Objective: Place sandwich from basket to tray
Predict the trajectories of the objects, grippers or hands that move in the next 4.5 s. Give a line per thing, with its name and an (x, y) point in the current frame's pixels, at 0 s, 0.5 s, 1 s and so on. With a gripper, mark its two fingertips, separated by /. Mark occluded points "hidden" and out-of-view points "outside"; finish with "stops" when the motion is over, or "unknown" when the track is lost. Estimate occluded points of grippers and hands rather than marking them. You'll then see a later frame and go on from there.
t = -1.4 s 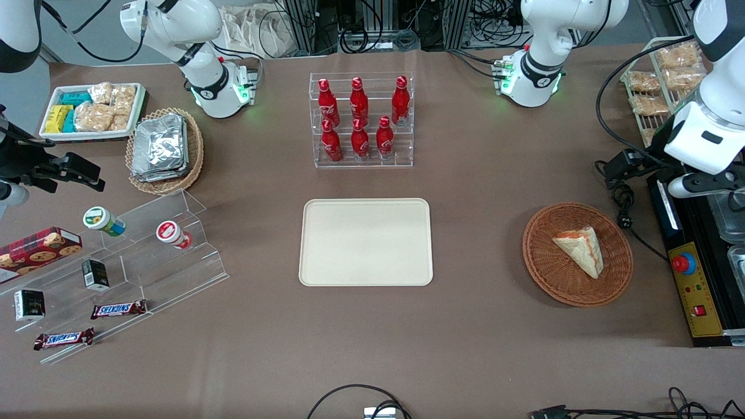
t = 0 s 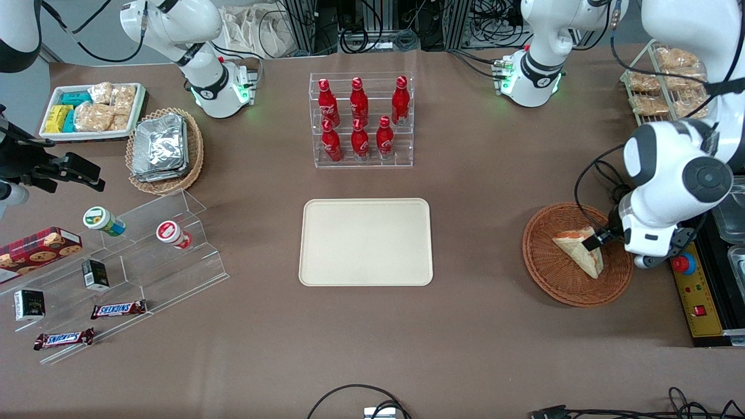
triangular wrapped sandwich: (581, 249) (581, 249) (581, 249) (579, 249) (576, 249) (529, 254) (465, 260) (415, 265) stops
right gripper: (609, 255)/(617, 240) (594, 261)/(603, 246) (585, 261)/(593, 247) (577, 256)/(590, 248) (570, 251)/(588, 249) (522, 254)/(540, 254) (458, 261)/(475, 261) (407, 267)/(422, 267) (404, 267)/(419, 267) (404, 263)/(426, 263)

